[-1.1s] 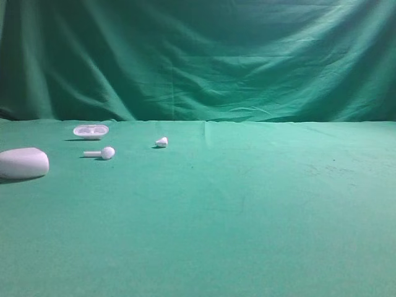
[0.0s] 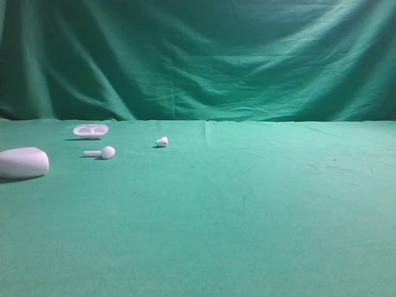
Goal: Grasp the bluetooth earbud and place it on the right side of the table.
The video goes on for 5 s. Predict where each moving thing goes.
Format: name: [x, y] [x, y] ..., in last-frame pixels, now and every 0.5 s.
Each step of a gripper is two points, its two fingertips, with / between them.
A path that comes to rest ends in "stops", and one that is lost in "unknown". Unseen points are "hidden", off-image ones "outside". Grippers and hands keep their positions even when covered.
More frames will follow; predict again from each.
white bluetooth earbud: [161, 142] [161, 142] [161, 142] [161, 142] [161, 142] [161, 142] [163, 142] [165, 142] [169, 130] [270, 117] [381, 121]
black robot gripper: outside outside outside [262, 76]/[274, 79] [220, 94]/[237, 96] [159, 122]/[195, 122] [143, 136]/[184, 135] [154, 142]/[178, 141] [162, 134]/[177, 133] [262, 121]/[281, 120] [374, 123]/[394, 122]

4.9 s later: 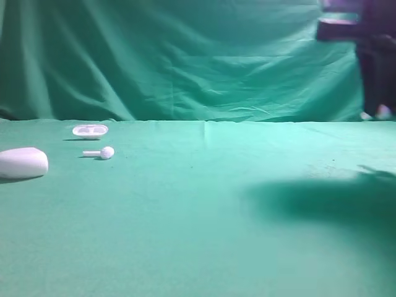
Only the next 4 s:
white bluetooth earbud: [379, 113] [391, 159] [395, 157] stops
black robot gripper: [371, 116]/[394, 115] [389, 160]/[395, 159] [361, 161]/[395, 160] [381, 78]/[395, 77] outside outside outside outside outside

